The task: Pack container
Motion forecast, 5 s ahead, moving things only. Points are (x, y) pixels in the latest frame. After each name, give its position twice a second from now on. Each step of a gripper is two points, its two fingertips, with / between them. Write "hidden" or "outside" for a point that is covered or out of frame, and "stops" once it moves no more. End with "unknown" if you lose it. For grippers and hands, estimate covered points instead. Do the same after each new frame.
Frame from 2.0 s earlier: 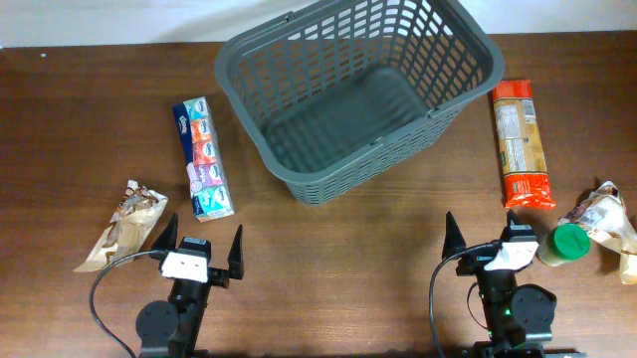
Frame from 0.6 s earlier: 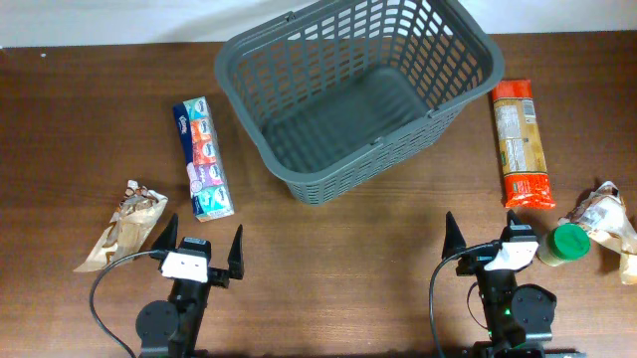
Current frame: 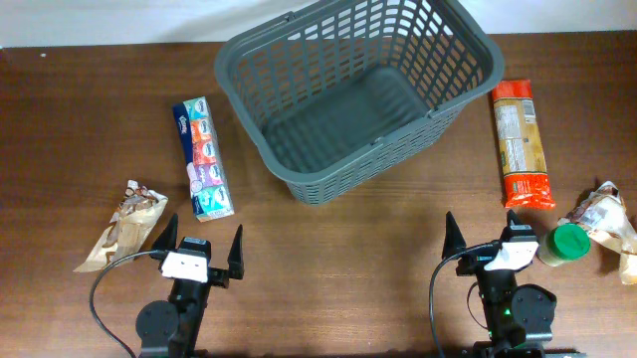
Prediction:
robot's left gripper: (183, 218)/(237, 227) (183, 218)/(237, 227) (221, 221)/(266, 243) (241, 227)/(280, 258) (230, 218)/(275, 256) (177, 213)/(240, 243) (157, 194)/(223, 208) (169, 168)/(234, 179) (282, 211)/(341, 255) (323, 221)/(376, 270) (340, 238)/(391, 289)
robot's right gripper: (454, 216)/(506, 212) (454, 216)/(506, 212) (446, 218)/(497, 211) (432, 223)/(480, 211) (455, 217)/(509, 206) (522, 217)/(596, 218) (551, 212)/(635, 217) (533, 160)/(613, 162) (504, 132)/(578, 130) (496, 130)/(567, 126) (487, 87)/(555, 81)

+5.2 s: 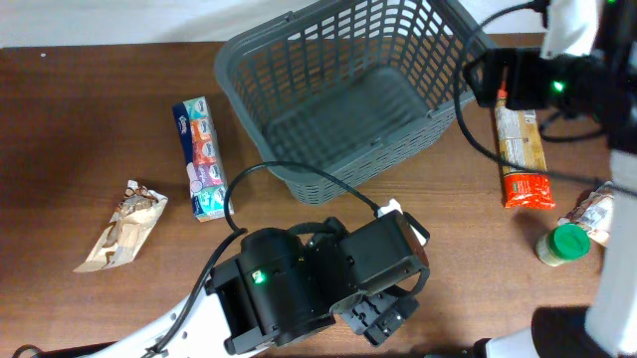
grey plastic basket: (358, 97) (358, 97) (358, 97) (358, 97) (358, 97) (358, 97) (358, 97) (359, 97) (360, 95) (362, 91) (370, 83)
robot's left gripper: (349, 251)/(398, 304) (384, 270)/(391, 276) (400, 262)/(400, 262) (388, 230)/(388, 230) (391, 219)/(391, 219) (382, 215)/(382, 215) (381, 216)/(381, 216) (382, 218)/(382, 218) (359, 195)/(359, 195) (342, 179)/(342, 179) (317, 163)/(317, 163)
robot's right gripper: (466, 72)/(528, 67) (449, 78)/(487, 76) (468, 55)/(468, 55) (467, 59)/(467, 59) (479, 70)/(479, 70) (480, 75)/(480, 75) (477, 66)/(477, 66) (468, 71)/(468, 71) (464, 74)/(464, 74) (464, 81)/(464, 81) (457, 95)/(457, 95)

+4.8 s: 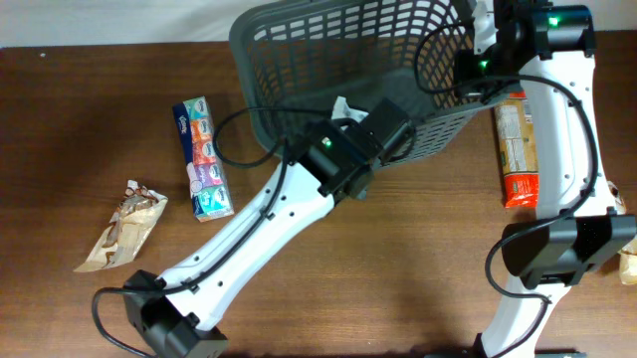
grey plastic basket: (367, 86) (375, 79) (376, 78) (376, 78) (376, 78) (376, 78) (376, 78) (372, 78) (361, 78) (356, 78) (354, 78)
robot's left gripper: (329, 169)/(329, 169) (299, 154)/(299, 154) (290, 153)/(290, 153) (244, 149)/(244, 149) (151, 184)/(151, 184) (166, 189)/(166, 189) (169, 189)/(169, 189) (169, 190)/(169, 190) (174, 194)/(174, 194) stops
robot's right gripper: (462, 89)/(462, 89) (451, 105)/(451, 105) (453, 102)/(453, 102) (512, 33)/(512, 33) (618, 34)/(618, 34) (554, 39)/(554, 39) (522, 44)/(522, 44) (500, 42)/(500, 42) (487, 42)/(487, 42) (479, 43)/(479, 43) (547, 48)/(547, 48)

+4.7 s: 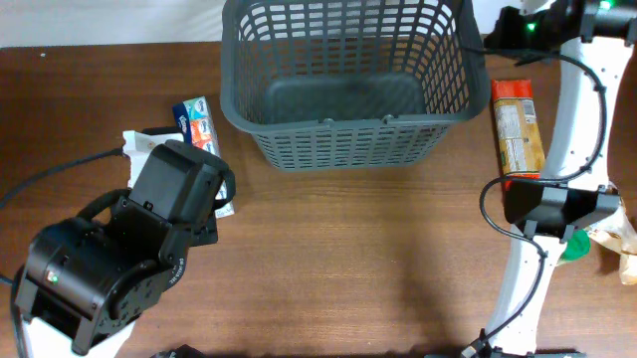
robot's left gripper: (177, 199)/(177, 199) (171, 186)/(177, 185) (121, 174)/(124, 172) (101, 149)/(105, 147) (101, 150)/(167, 131) (99, 151)/(165, 132) (95, 158)/(160, 139) (96, 146)/(161, 125) (96, 146)/(161, 125) (95, 153)/(161, 133) (95, 154)/(161, 135)
robot's right gripper: (489, 43)/(489, 43) (599, 61)/(599, 61) outside (602, 243)/(622, 256) (566, 247)/(625, 290) (576, 237)/(620, 283) (577, 230)/(611, 276) (579, 228)/(612, 273) (560, 219)/(596, 259) (554, 219)/(589, 258) (538, 232)/(572, 270)

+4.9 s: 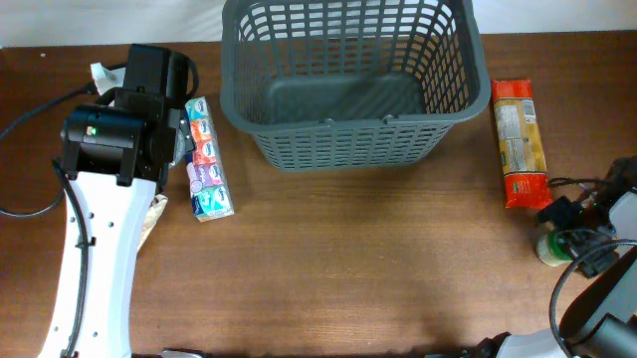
jar with green lid: (563, 245) (563, 245) (563, 245) (563, 245) (563, 245) (563, 244) (562, 244) (575, 227) (589, 211) hidden hidden
robot's right gripper: (541, 229)/(575, 267) (539, 229)/(573, 266) (540, 225)/(574, 262) (545, 227)/(578, 265) (547, 225)/(579, 263) (539, 229)/(570, 266) (541, 231)/(569, 264) (543, 237)/(563, 260) (594, 177)/(616, 202) outside/(622, 10) outside

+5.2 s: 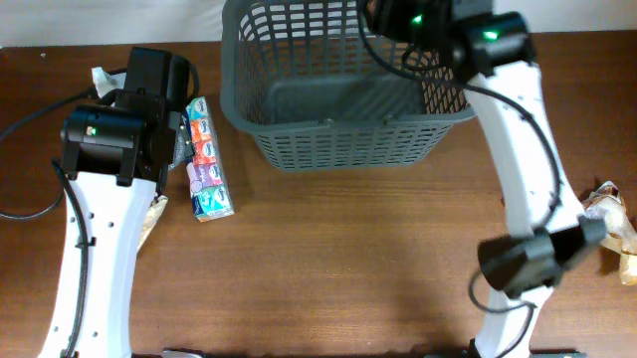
jar with green lid: hidden (396, 82) hidden hidden hidden hidden (402, 108) stops
robot's right gripper: (365, 5)/(396, 11) (367, 65)/(395, 69) (379, 99)/(406, 101) (394, 113)/(422, 116) (391, 114)/(418, 117) (381, 113)/(423, 118) (379, 48)/(428, 52) (495, 10)/(559, 25) outside (611, 147)/outside (626, 165)/outside

